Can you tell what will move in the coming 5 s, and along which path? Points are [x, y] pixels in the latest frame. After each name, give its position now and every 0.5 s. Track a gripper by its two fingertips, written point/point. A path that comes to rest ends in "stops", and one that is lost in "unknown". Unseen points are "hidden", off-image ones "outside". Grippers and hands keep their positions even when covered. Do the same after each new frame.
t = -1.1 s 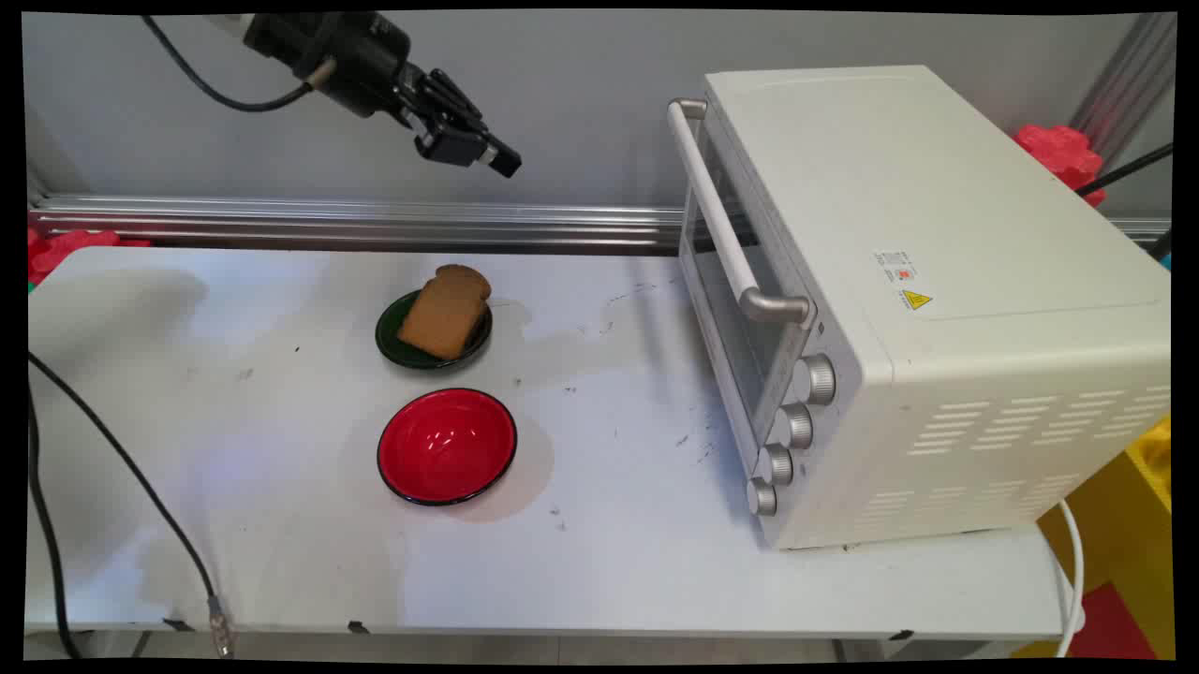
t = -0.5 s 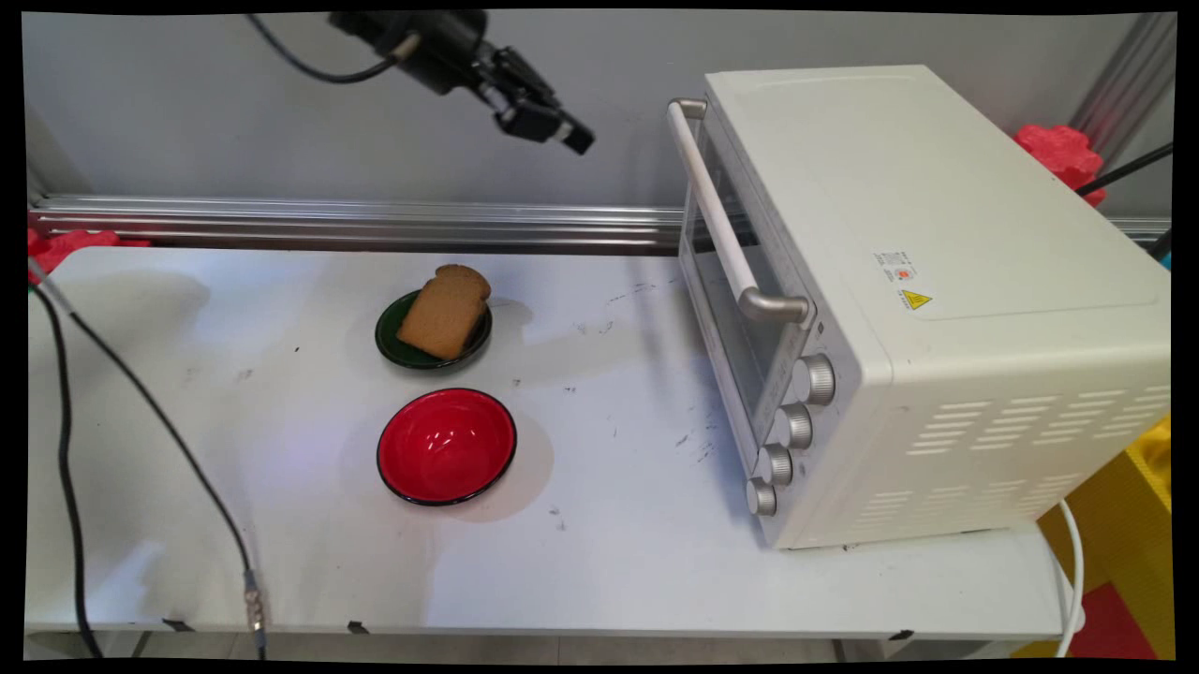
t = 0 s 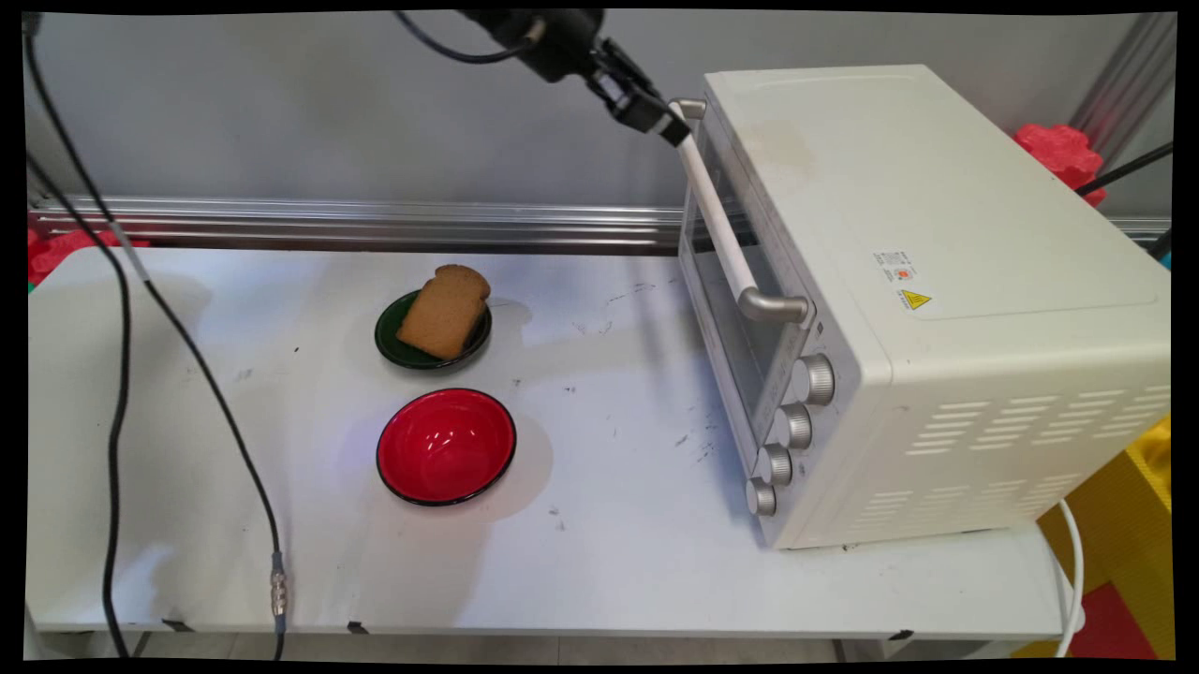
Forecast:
glass oven door with handle: [734, 279] [734, 279] [734, 279] [734, 279] [729, 279] [723, 279] [712, 280] [686, 286] [664, 295] [651, 303] [640, 311]
black robot gripper: [686, 131]/[676, 142] [718, 155]/[709, 164] [730, 173]/[720, 181] [736, 182]/[726, 191] [726, 191]/[717, 200] [717, 200]/[708, 208] [698, 210]/[689, 218] [653, 227]/[644, 237] [621, 248]/[611, 257] [602, 267]/[592, 276] [583, 285]/[574, 294]

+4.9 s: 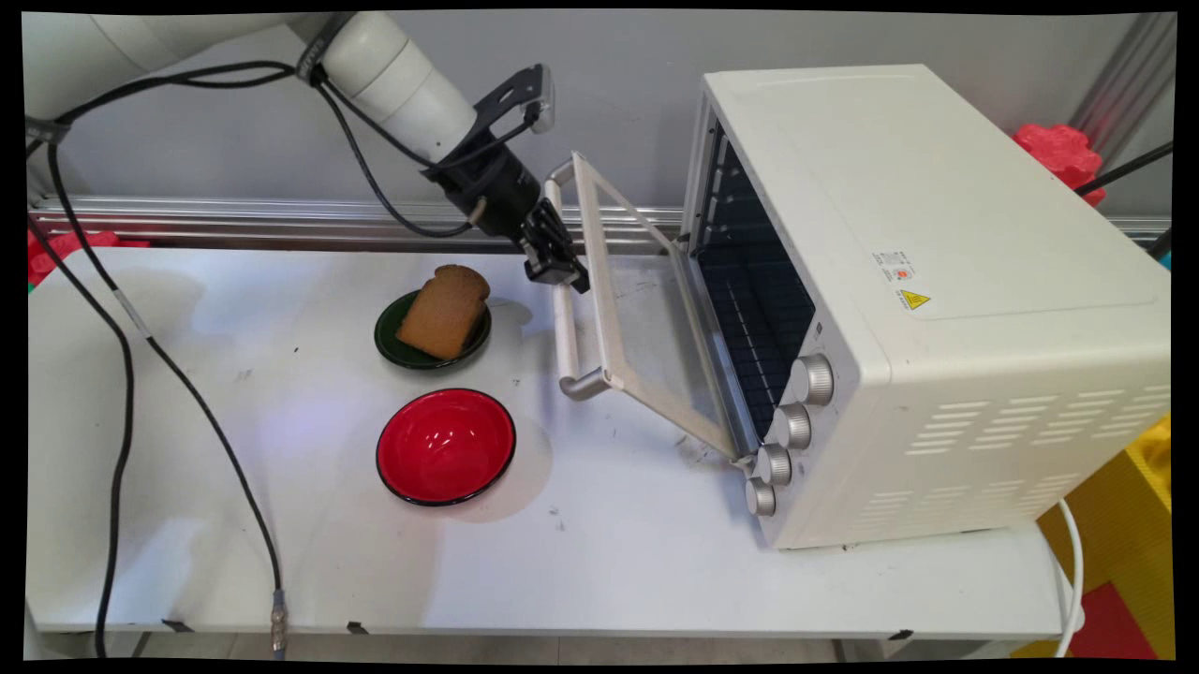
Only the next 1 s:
glass oven door with handle: [643, 309] [632, 318] [622, 329]
black robot gripper: [588, 283]/[579, 290] [569, 293]/[560, 302] [551, 304]/[541, 314]

